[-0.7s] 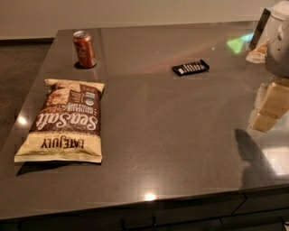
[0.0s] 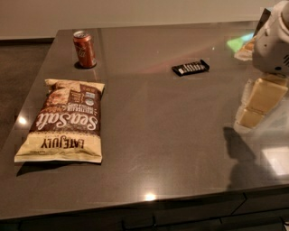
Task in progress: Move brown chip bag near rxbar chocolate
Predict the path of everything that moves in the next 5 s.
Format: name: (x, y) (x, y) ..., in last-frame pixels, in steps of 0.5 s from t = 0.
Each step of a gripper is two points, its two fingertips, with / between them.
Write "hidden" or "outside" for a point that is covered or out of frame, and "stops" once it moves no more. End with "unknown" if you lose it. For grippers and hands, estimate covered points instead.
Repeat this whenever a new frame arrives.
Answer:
brown chip bag: (67, 120) (67, 120) (67, 120) (67, 120) (67, 120) (67, 120) (67, 120) (67, 120) (67, 120) (67, 116) (73, 107)
robot gripper: (242, 128)/(236, 56) (200, 132)/(201, 60) (157, 137)/(166, 64) (118, 141)/(132, 70) (95, 149)/(112, 79) (81, 158)/(99, 88) (70, 165)/(89, 96) (65, 163)/(85, 97) (60, 162)/(82, 99) (71, 149)/(83, 113) (87, 130)/(93, 111)

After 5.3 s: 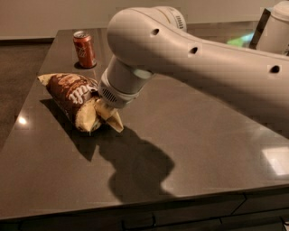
brown chip bag: (79, 101) (96, 92) (112, 87) (127, 84) (139, 83) (150, 81) (157, 79) (157, 80) (152, 83) (150, 87) (150, 88)
robot gripper: (100, 115)/(102, 104) (121, 101)/(122, 92) (140, 93)/(141, 86) (157, 89)/(157, 82) (170, 89)/(170, 82) (183, 89)/(182, 82) (191, 88)/(190, 81) (191, 88)/(190, 81) (180, 97)/(186, 77) (179, 105)/(197, 67) (189, 103)/(209, 63)

